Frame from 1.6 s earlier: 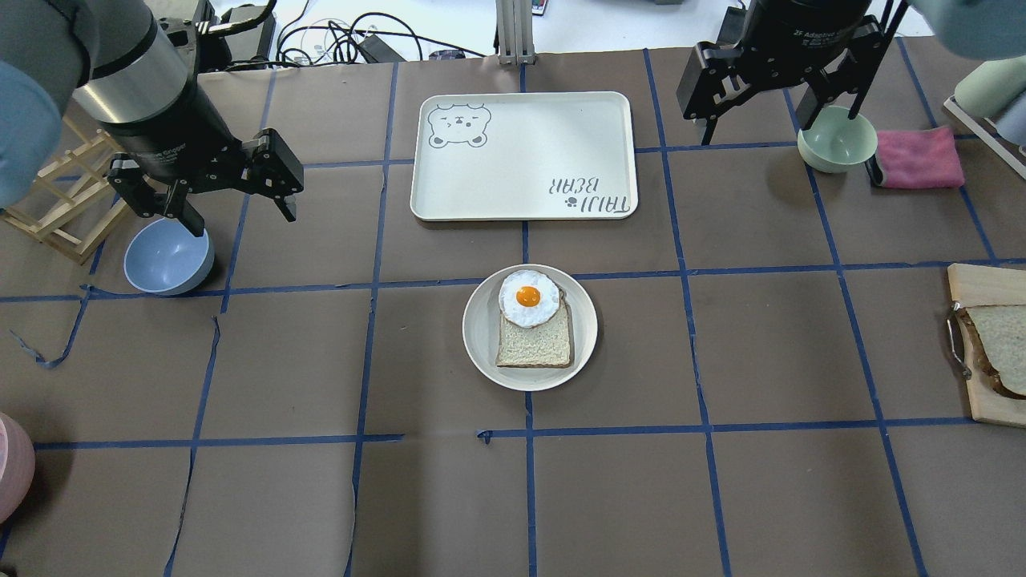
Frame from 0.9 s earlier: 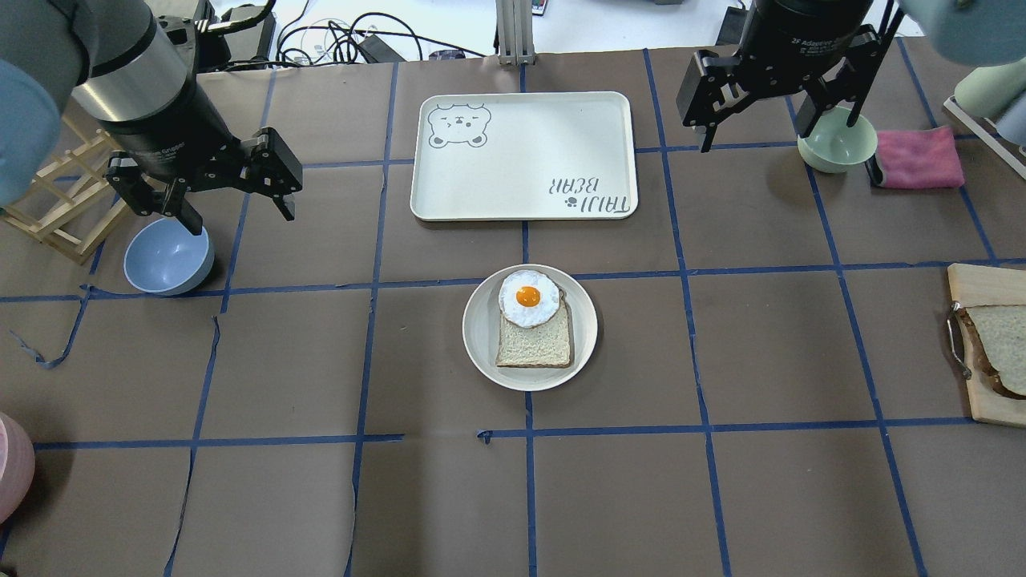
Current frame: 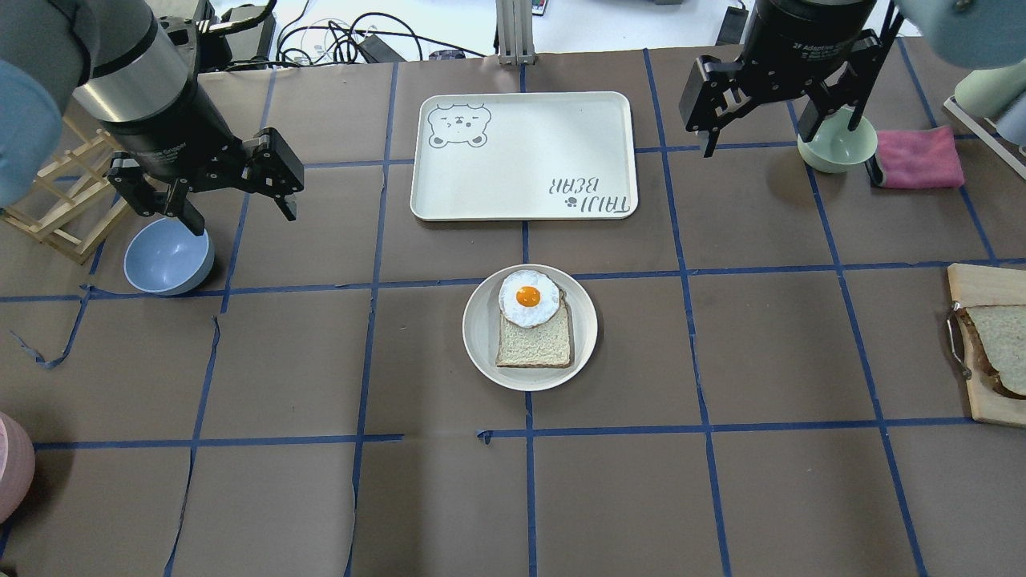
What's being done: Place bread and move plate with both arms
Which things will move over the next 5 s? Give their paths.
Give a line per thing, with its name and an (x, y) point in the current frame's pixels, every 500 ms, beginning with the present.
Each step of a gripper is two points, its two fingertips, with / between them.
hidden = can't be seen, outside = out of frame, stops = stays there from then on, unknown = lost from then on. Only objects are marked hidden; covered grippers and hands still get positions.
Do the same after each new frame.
robot's right gripper: (708, 150)/(799, 137) (708, 161)/(799, 148) (721, 156)/(813, 144) (862, 184)/(955, 178) (961, 277)/outside (959, 325)/(1024, 316) (962, 342)/(1010, 333) (973, 351)/(1005, 345) (979, 360)/(1001, 356) (989, 360)/(993, 360) (1004, 350)/(1007, 349)

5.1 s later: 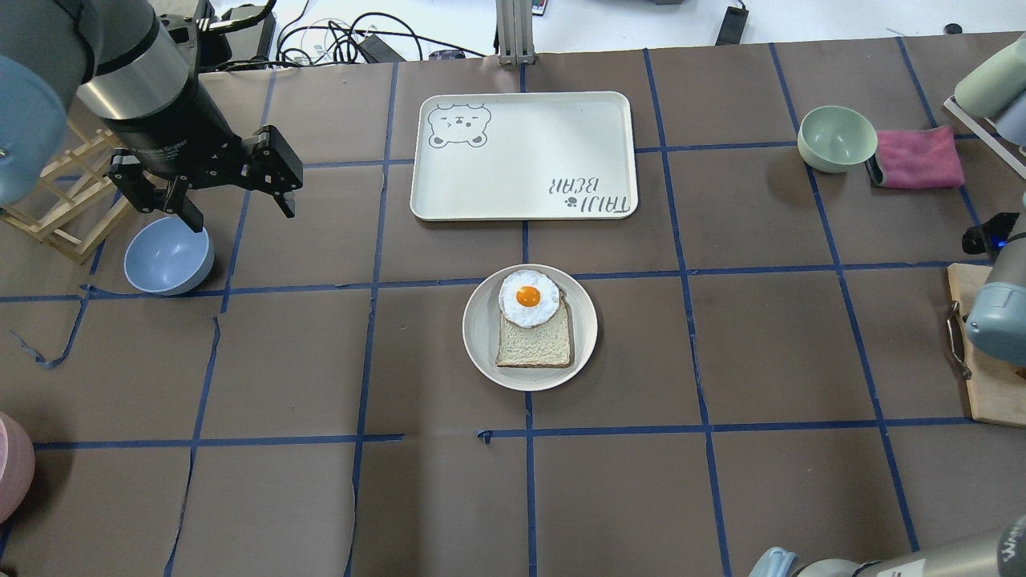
bread slice with dark crust: hidden hidden (903, 220) (709, 261) (554, 307) (538, 311) (534, 316) (531, 321) stops
robot's left gripper: (205, 226)/(289, 213) (205, 226)/(289, 212) (206, 228)/(290, 214) (208, 230)/(291, 217) (208, 230)/(291, 217) (208, 230)/(291, 216) (208, 229)/(291, 216) (208, 230)/(291, 217) (207, 231)/(291, 217) (209, 225)/(291, 212) (237, 224)/(312, 210)
robot's right gripper: (1011, 344)/(1014, 344) outside (885, 212)/(889, 211) (618, 269)/(621, 269) (524, 304)/(527, 303) (512, 307)/(515, 306) (511, 314)/(514, 314) (502, 327)/(505, 327) (491, 313)/(529, 309) (563, 215)/(627, 200) (650, 183)/(726, 168)

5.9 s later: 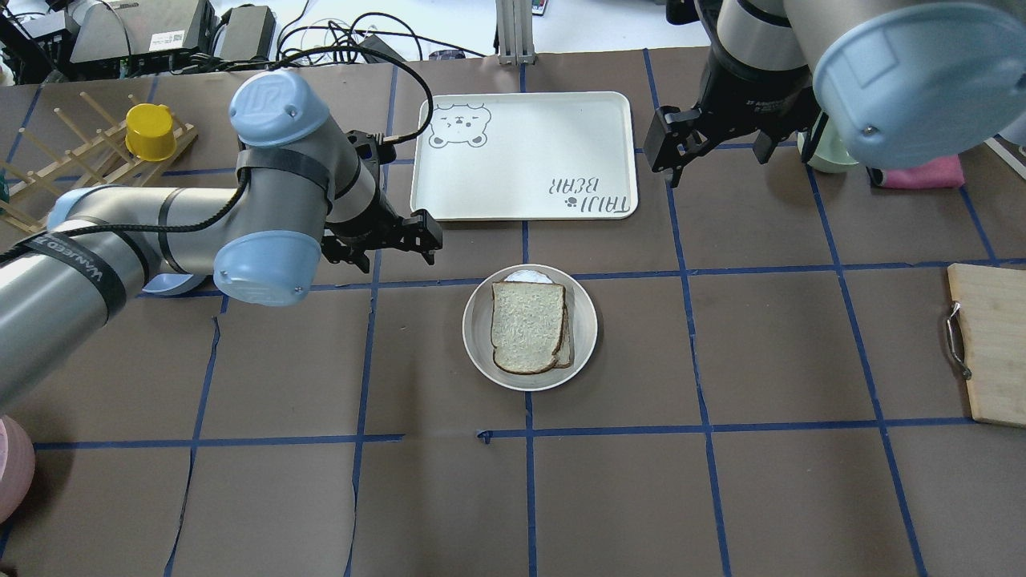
bread slice with dark crust: (527, 327) (527, 327) (527, 327) (527, 326) (527, 313) (526, 299) (516, 255) (508, 200) (510, 147) (519, 136) (531, 145)
round white plate: (529, 327) (529, 327) (529, 327) (529, 326) (527, 313) (525, 301) (516, 258) (510, 203) (511, 150) (521, 139) (533, 147)
pale bread slice: (534, 329) (534, 329) (534, 329) (534, 327) (532, 316) (531, 304) (524, 260) (517, 205) (517, 152) (526, 139) (538, 147)
fried egg: (529, 298) (529, 298) (529, 298) (529, 297) (527, 285) (526, 273) hidden hidden hidden hidden hidden
robot's left gripper: (371, 269)/(429, 261) (417, 303)/(459, 299) (440, 325)/(473, 324) (450, 333)/(480, 331) (467, 334)/(469, 334) (462, 311)/(465, 311) (456, 279)/(459, 278) (441, 207)/(444, 206) (449, 159)/(451, 158) (462, 148)/(464, 147) (475, 152)/(477, 151)
robot's right gripper: (673, 178)/(756, 157) (689, 167)/(777, 148) (698, 176)/(786, 165) (702, 143)/(794, 136) (703, 162)/(794, 158) stops

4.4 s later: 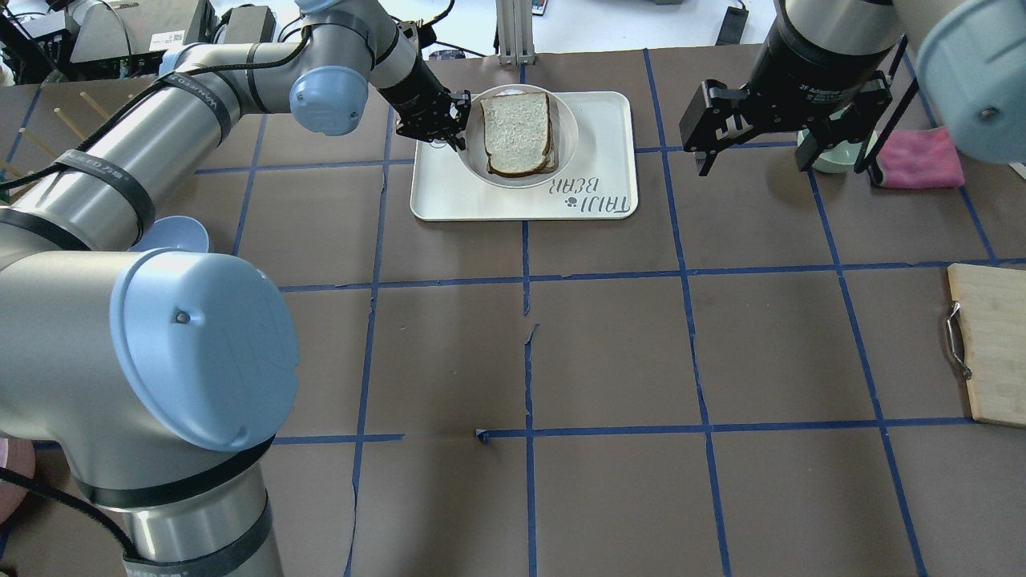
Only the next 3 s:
bread slice with dark crust: (516, 133) (527, 142) (535, 149) stops
round white plate: (518, 136) (530, 145) (539, 151) stops
pale bread slice: (523, 136) (535, 145) (543, 151) stops
robot's left gripper: (458, 147)/(460, 146) (471, 152)/(473, 151) (468, 156)/(489, 147) (424, 148)/(473, 130) (336, 135)/(399, 117) (260, 154)/(335, 144) (222, 190)/(305, 184)

